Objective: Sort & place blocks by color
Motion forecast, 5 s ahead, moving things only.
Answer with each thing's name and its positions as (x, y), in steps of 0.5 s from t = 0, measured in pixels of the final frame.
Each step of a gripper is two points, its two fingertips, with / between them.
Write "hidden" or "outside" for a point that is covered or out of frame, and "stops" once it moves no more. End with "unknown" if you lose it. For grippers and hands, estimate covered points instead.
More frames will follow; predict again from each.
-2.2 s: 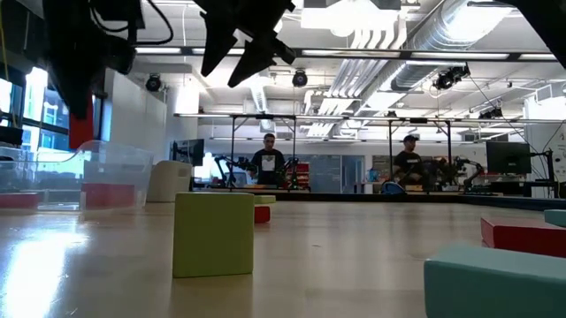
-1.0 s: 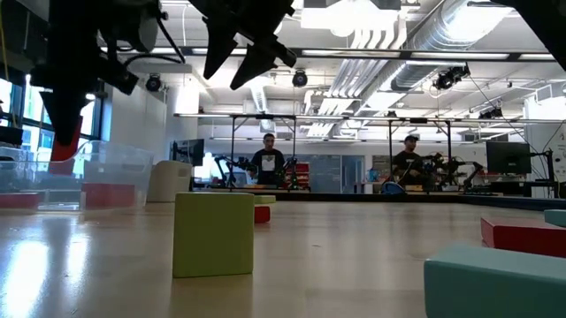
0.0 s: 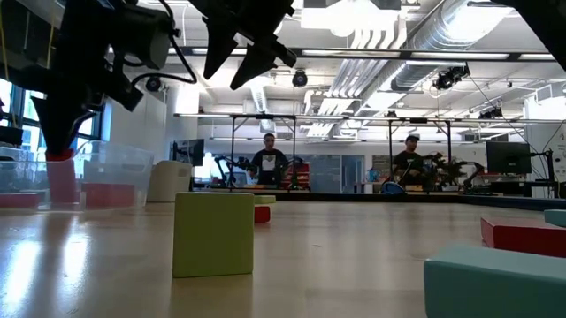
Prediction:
red rectangular block: (62, 177) (61, 189) (60, 200) stops
robot's left gripper: (57, 154)/(53, 155) (67, 146)/(62, 146) (118, 111)/(114, 109) (161, 106)/(161, 104) (202, 100)/(205, 99) (226, 87)/(230, 86) (236, 73)/(241, 71) (244, 44)/(249, 41) (230, 51)/(239, 46) (253, 97)/(262, 92) (266, 106)/(275, 102)
robot's right gripper: (206, 78)/(230, 88) (207, 78)/(231, 88) (206, 78)/(230, 88) (219, 86)/(242, 92) (252, 114)/(268, 113) (271, 126)/(284, 125) (285, 132)/(296, 129) (298, 136)/(308, 133) (301, 136)/(312, 135) (297, 107)/(310, 108) (301, 104)/(313, 105)

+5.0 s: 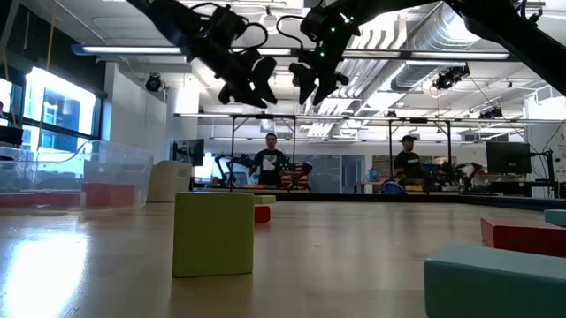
flat green block: (262, 200) (262, 200) (262, 200) (262, 200) (262, 200) (256, 179) (249, 153) (214, 148) (162, 157) hidden hidden
robot's left gripper: (266, 106)/(275, 102) (263, 143)/(274, 139) (265, 166)/(276, 162) (261, 184)/(274, 181) (254, 200)/(266, 199) (256, 201)/(262, 202) (249, 173)/(255, 172) (204, 126)/(209, 126) (154, 150)/(160, 151) (134, 167)/(141, 169) (135, 166)/(142, 169)
robot's right gripper: (301, 104)/(313, 105) (303, 106)/(315, 106) (304, 107)/(316, 108) (304, 107)/(316, 108) (303, 107)/(316, 108) (303, 107)/(316, 108) (303, 107)/(316, 108) (301, 107)/(314, 109) (297, 105)/(310, 108) (288, 101)/(301, 106) (275, 93)/(290, 103)

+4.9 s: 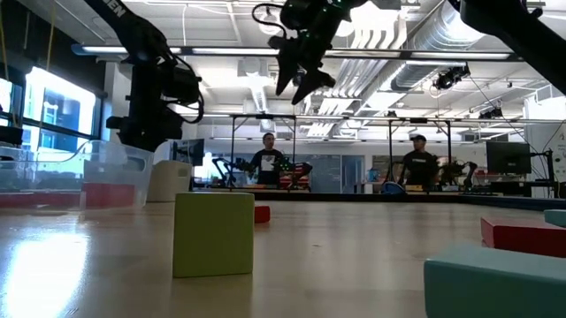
red rectangular block: (242, 215) (242, 215) (242, 215) (242, 215) (242, 215) (242, 215) (243, 214) (243, 214) (220, 154) (216, 114) (217, 100)
robot's left gripper: (135, 166)/(142, 169) (136, 167)/(145, 170) (146, 154)/(155, 154) (159, 118)/(169, 112) (163, 106)/(171, 98) (164, 105)/(171, 97) (163, 106)/(171, 97) (163, 106)/(171, 97) (166, 101)/(176, 87) (179, 94)/(191, 77) (196, 84)/(209, 66)
robot's right gripper: (277, 95)/(291, 104) (259, 75)/(278, 90) (244, 51)/(268, 69) (238, 53)/(269, 72) (229, 117)/(266, 129) (226, 190)/(267, 194) (238, 226)/(270, 225) (242, 218)/(254, 218) (223, 158)/(233, 161) (221, 122)/(227, 123) (222, 108)/(226, 107)

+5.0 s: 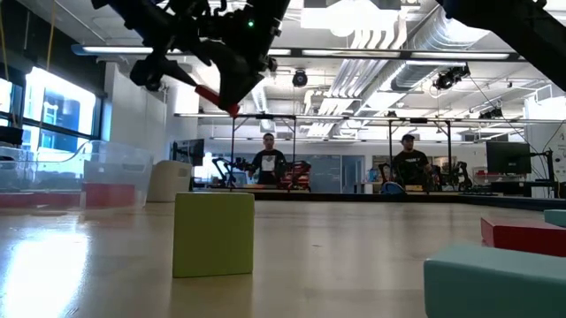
red rectangular block: (217, 100) (208, 75) (209, 75) (210, 76) (188, 86) (121, 91) (88, 117) (89, 139) (93, 154) (80, 179) (66, 202)
robot's left gripper: (196, 84)/(209, 66) (203, 82)/(215, 64) (204, 83)/(215, 68) (210, 76)/(212, 73) (191, 87)/(193, 85) (115, 91)/(117, 89) (88, 112)/(89, 110) (89, 138)/(90, 135) (95, 142)/(99, 135) (90, 130)/(97, 121) (117, 105)/(123, 95)
robot's right gripper: (222, 108)/(226, 107) (212, 85)/(216, 84) (213, 84)/(218, 83) (216, 85)/(220, 84) (208, 85)/(219, 85) (193, 80)/(207, 88) (191, 80)/(207, 89) (194, 82)/(209, 93) (209, 91)/(216, 104) (244, 146)/(247, 152) (243, 167)/(236, 171)

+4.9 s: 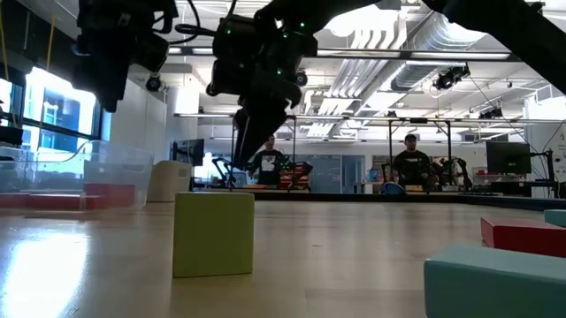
teal block: hidden hidden hidden hidden (220, 173) (200, 110) (204, 77) (212, 76) (213, 71) (209, 60) (201, 57)
robot's left gripper: (111, 111)/(117, 101) (122, 103)/(128, 93) (122, 103)/(128, 93) (123, 103)/(129, 92) (127, 104)/(131, 94) (152, 94)/(154, 80) (188, 71)/(191, 54) (208, 69)/(211, 48) (205, 75)/(212, 53) (205, 72)/(211, 48) (209, 65)/(212, 53)
robot's right gripper: (242, 160)/(237, 165) (242, 189)/(231, 190) (248, 213)/(237, 211) (241, 212)/(238, 211) (226, 181)/(226, 182) (197, 102)/(201, 104) (208, 82)/(213, 83) (215, 81)/(220, 80) (214, 76)/(219, 74) (209, 63)/(216, 62) (206, 60)/(213, 60)

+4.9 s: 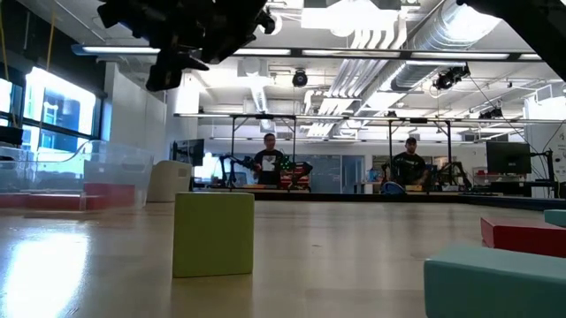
teal block: (203, 55) (194, 64) (185, 73) (164, 42) (132, 31) hidden hidden hidden hidden hidden hidden
robot's left gripper: (207, 68)/(211, 52) (210, 63)/(211, 58) (190, 80)/(191, 75) (169, 50)/(169, 45) (135, 40)/(136, 33) (97, 20)/(96, 11) outside outside outside outside outside
robot's right gripper: (206, 60)/(213, 60) (206, 61)/(214, 61) (205, 62)/(222, 64) (222, 73)/(243, 78) (231, 78)/(251, 87) (234, 75)/(254, 86) (289, 72)/(299, 82) (309, 59)/(313, 70) (306, 57)/(311, 67) (322, 47)/(327, 64) (373, 12)/(372, 39)

